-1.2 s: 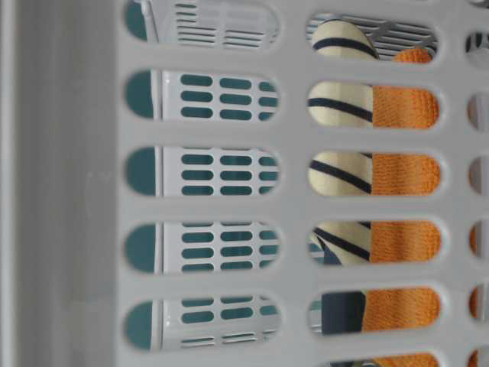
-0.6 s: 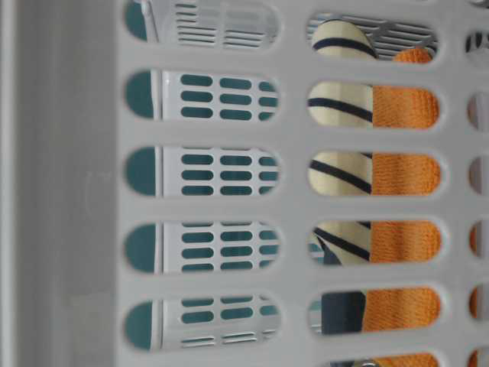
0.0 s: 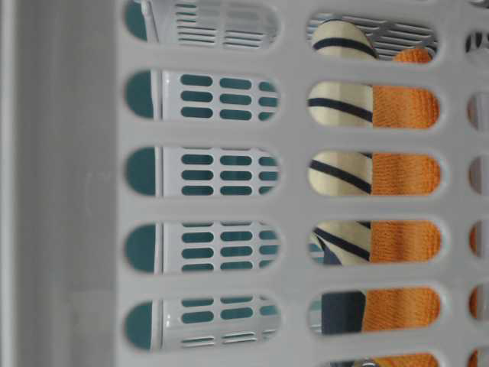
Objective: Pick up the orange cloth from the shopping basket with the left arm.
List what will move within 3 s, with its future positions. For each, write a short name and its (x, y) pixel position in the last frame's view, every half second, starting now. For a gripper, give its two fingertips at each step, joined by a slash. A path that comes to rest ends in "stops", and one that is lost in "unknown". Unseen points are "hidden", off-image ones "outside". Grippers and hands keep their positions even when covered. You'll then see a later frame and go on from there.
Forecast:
orange cloth: (423, 216) (423, 216) (424, 218) (425, 220) (356, 219) (249, 214) hidden
black robot gripper: outside (216, 241)/(220, 264) (305, 224)/(304, 250) (393, 206)/(387, 236) (371, 199)/(363, 226) (258, 204)/(252, 223) outside

